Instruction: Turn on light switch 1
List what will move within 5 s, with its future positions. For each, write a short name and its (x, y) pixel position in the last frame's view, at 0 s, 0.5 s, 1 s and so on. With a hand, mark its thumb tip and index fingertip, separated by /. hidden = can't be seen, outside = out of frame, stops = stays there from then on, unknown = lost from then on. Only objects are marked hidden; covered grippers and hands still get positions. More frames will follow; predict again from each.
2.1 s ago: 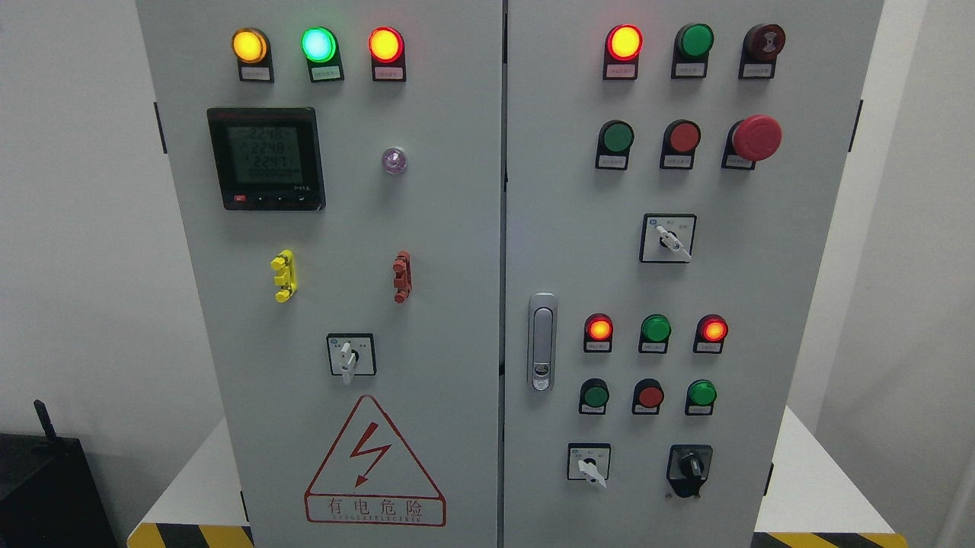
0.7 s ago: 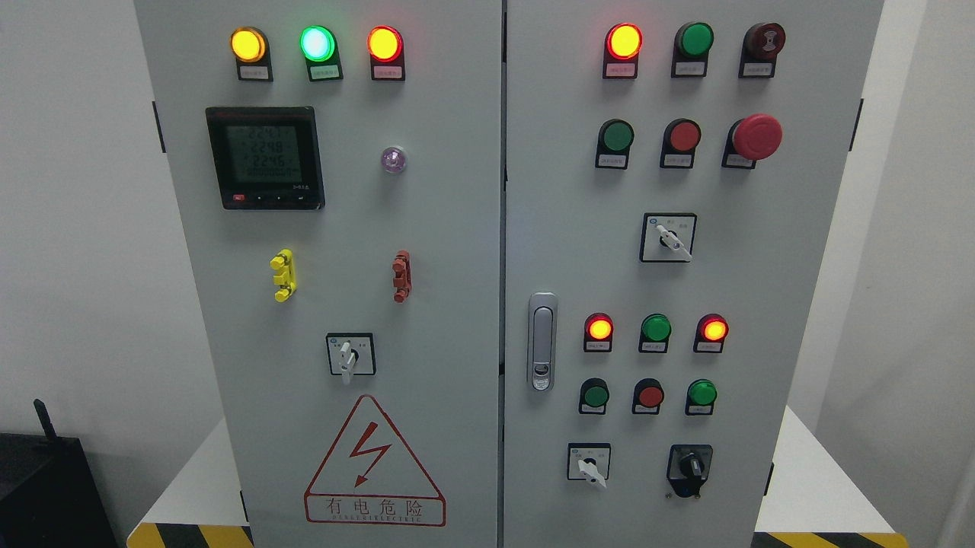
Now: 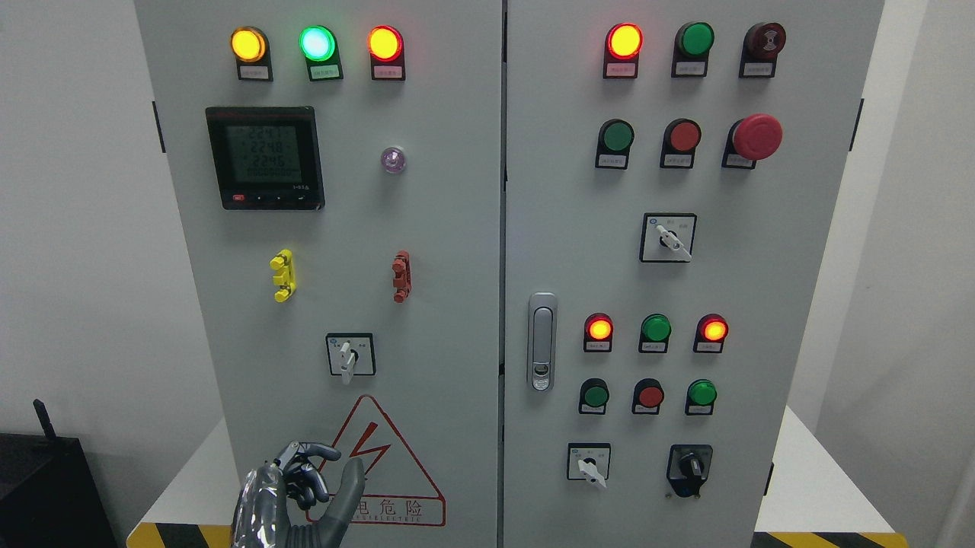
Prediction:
robot hand: (356, 461)/(338, 454) (363, 428)/(340, 423) (364, 408)/(335, 405) (365, 399)/(336, 395) (357, 393)/(328, 391) (346, 385)/(317, 385) (348, 372)/(321, 373) (354, 370)/(327, 373) (359, 367)/(334, 373) stops

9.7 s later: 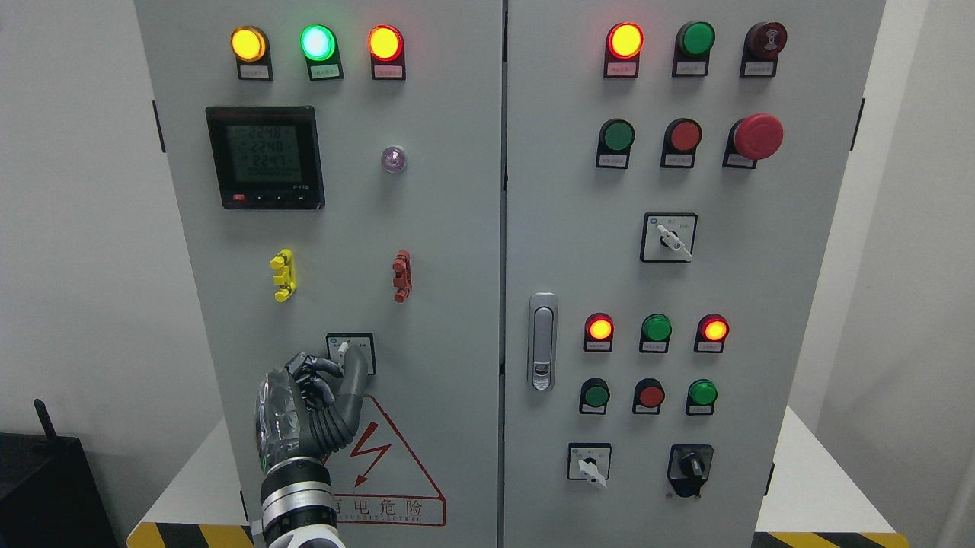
robot hand: (355, 347)/(341, 371) (350, 346)/(338, 368) (345, 346)/(335, 364) (354, 346)/(339, 368) (364, 347)/(344, 374) (365, 355)/(344, 384) (353, 380)/(334, 406) (312, 460)/(302, 464) outside outside outside

